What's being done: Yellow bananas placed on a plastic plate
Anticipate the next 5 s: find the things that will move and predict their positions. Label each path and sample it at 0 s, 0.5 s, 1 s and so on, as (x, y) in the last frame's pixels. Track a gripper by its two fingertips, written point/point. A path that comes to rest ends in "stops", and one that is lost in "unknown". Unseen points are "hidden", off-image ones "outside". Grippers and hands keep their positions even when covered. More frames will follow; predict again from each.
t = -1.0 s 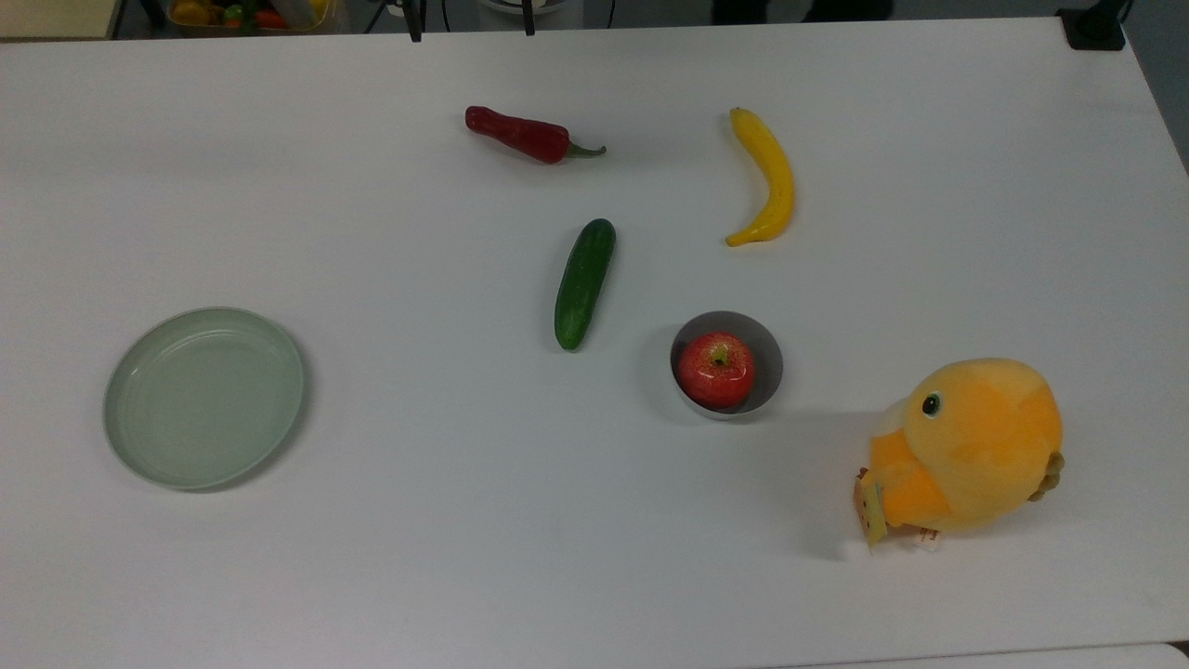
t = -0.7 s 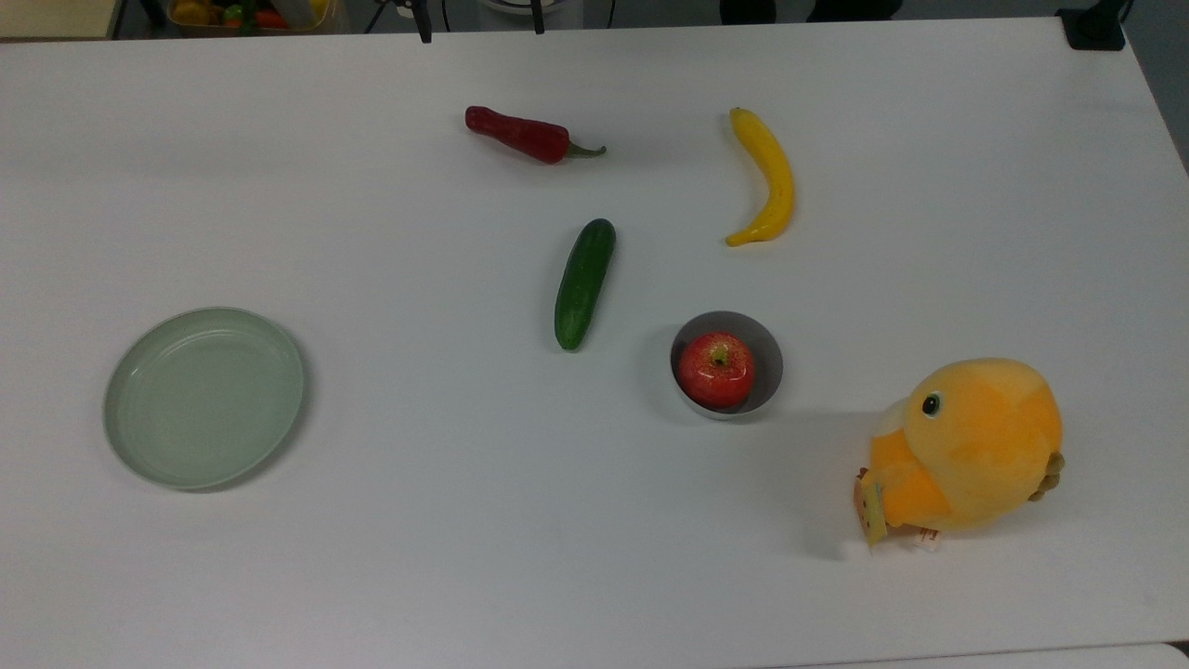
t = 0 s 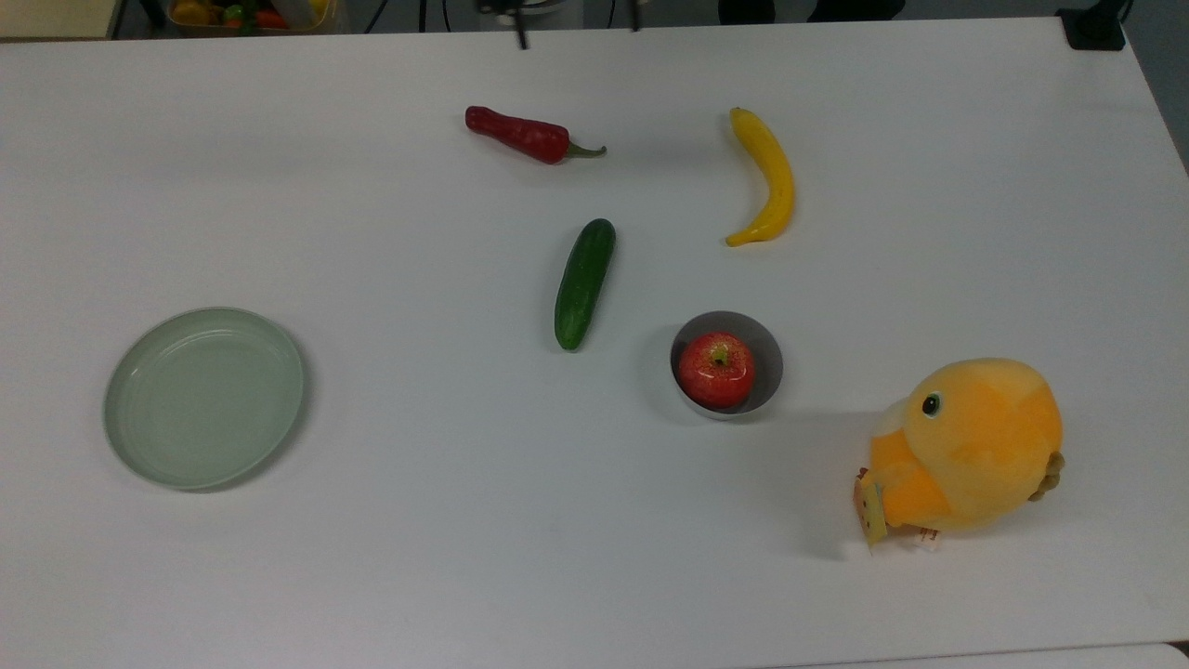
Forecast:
yellow banana: (777, 180) (777, 180) (777, 180) (777, 180) (777, 180) (777, 180) (780, 180) (779, 182) (691, 199) (544, 217) (379, 264)
gripper: (523, 41)/(625, 26) (683, 19)/(781, 1) (732, 65)/(817, 45) (751, 122)/(825, 103) (746, 154)/(816, 136) (746, 172)/(806, 156) (770, 168)/(790, 162) (771, 170)/(792, 164) (704, 170)/(730, 168) (555, 192)/(582, 193) (390, 215)/(417, 217)

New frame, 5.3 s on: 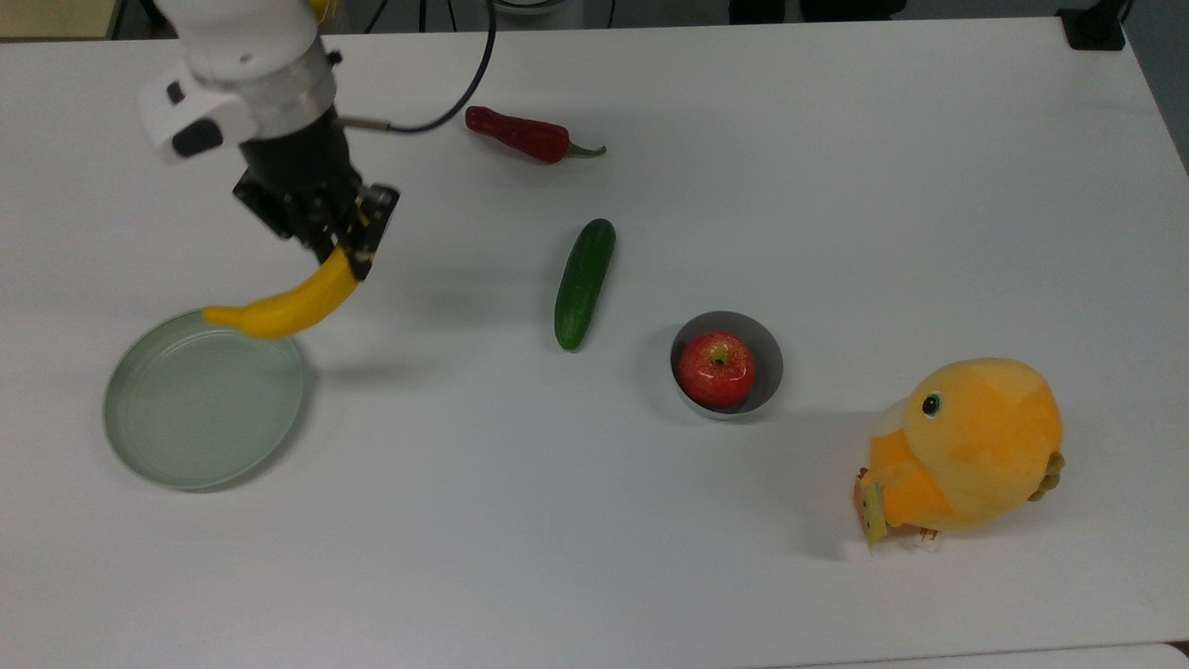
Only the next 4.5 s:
yellow banana: (303, 301) (235, 375) (213, 420) stops
gripper: (338, 262)/(364, 266) (256, 354)/(281, 361) (238, 408)/(261, 416) (214, 405)/(267, 424) (174, 382)/(254, 411) (185, 263)/(272, 287) (256, 54)/(351, 65) outside outside (452, 41)/(558, 30)

